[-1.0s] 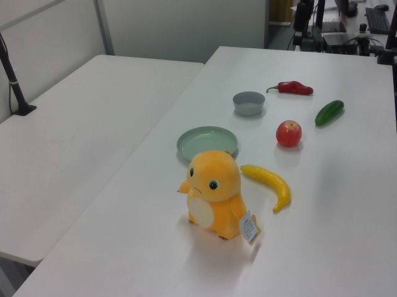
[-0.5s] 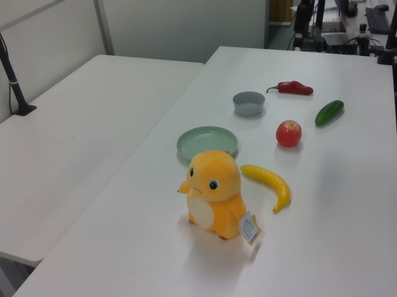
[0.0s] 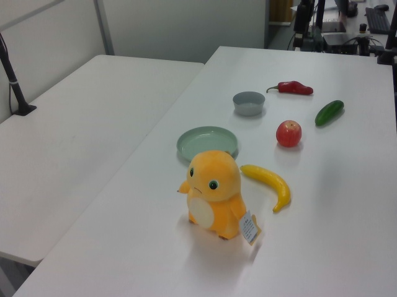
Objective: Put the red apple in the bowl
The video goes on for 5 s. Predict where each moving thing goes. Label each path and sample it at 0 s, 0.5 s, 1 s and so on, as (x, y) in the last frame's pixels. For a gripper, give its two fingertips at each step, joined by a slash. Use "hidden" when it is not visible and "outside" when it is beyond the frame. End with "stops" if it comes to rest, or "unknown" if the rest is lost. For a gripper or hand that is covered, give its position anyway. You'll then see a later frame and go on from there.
red apple: (288, 134) (288, 134) (288, 134) (288, 134) (288, 134) (288, 134) (288, 134) (288, 134) (288, 134) (287, 134) (282, 120)
black robot gripper: (298, 46)/(305, 35) (298, 49)/(305, 38) (294, 64)/(300, 52) (286, 83)/(293, 70) (290, 101)/(295, 87) (290, 122)/(294, 105) (289, 133)/(293, 116) (289, 140)/(294, 122) (290, 141)/(294, 126) (289, 140)/(294, 127) (284, 127)/(289, 114)

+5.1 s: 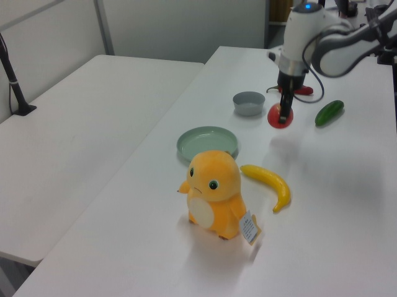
red apple: (280, 116) (273, 80) (262, 66) (252, 73) (251, 88) (250, 92) (251, 94) (250, 97) stops
black robot gripper: (282, 123)/(287, 110) (273, 86)/(279, 75) (260, 71)/(267, 61) (249, 78)/(257, 67) (247, 92)/(255, 82) (247, 96)/(255, 85) (247, 98)/(256, 88) (247, 102)/(255, 91) (246, 103)/(255, 91) (245, 94)/(256, 81) (253, 66)/(265, 56)

